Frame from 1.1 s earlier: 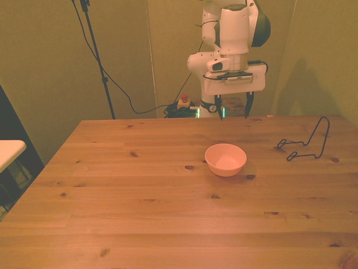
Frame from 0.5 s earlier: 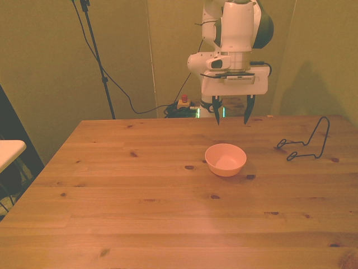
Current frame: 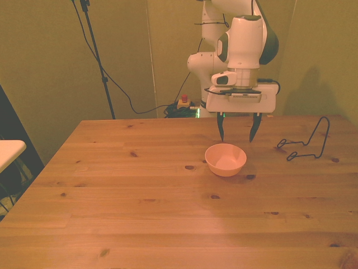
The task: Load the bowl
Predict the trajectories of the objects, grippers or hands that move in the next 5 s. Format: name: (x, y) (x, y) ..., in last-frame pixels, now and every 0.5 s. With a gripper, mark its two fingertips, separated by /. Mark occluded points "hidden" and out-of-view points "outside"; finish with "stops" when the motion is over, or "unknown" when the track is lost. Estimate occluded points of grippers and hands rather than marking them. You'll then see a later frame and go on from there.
pink plastic bowl: (225, 160) (225, 160) (225, 160) (227, 158) (232, 152) (237, 147) (257, 138) (279, 133) (300, 128) (314, 129) (311, 132)
robot gripper: (223, 141)/(250, 142) (227, 151)/(249, 152) (231, 161)/(247, 162) (237, 163)/(249, 164) (245, 152)/(253, 153) (253, 141)/(258, 142) (273, 129)/(276, 129) (293, 122)/(296, 121) (313, 115)/(315, 113) (323, 114)/(326, 112) (321, 118)/(324, 115)

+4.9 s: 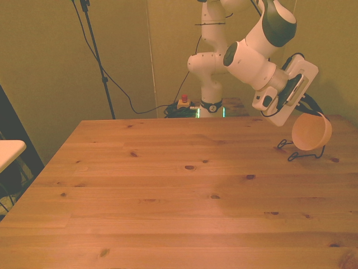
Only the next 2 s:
robot gripper: (322, 117)/(324, 114) (320, 122)/(323, 119) (316, 122)/(321, 116) (310, 122)/(318, 111) (304, 122)/(315, 106)

